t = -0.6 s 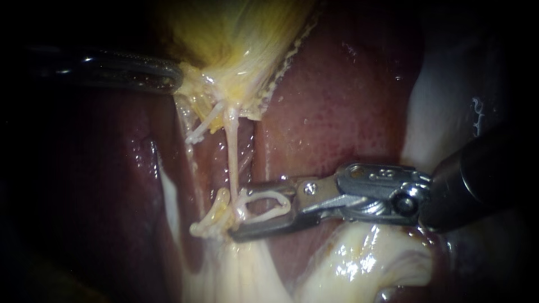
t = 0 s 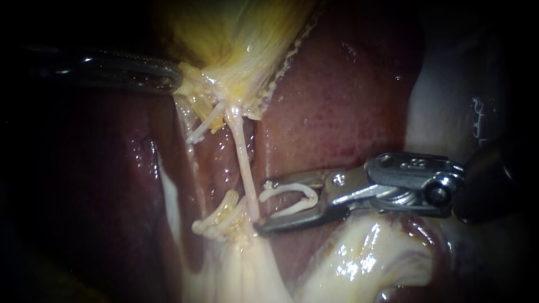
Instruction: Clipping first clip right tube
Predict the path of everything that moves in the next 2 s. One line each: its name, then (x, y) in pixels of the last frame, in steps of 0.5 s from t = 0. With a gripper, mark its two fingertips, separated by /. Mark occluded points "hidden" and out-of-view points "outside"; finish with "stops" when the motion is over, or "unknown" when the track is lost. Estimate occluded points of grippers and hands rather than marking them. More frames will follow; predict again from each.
white plastic clip: (287, 200) (276, 193) (264, 203) (252, 213) (242, 221)
long pale tube: (244, 166) (243, 162) (239, 162) (236, 163) (233, 164)
right gripper: (267, 183)/(255, 227) (256, 175)/(246, 217) (240, 192)/(232, 226) (224, 209)/(218, 235) (211, 222)/(207, 242)

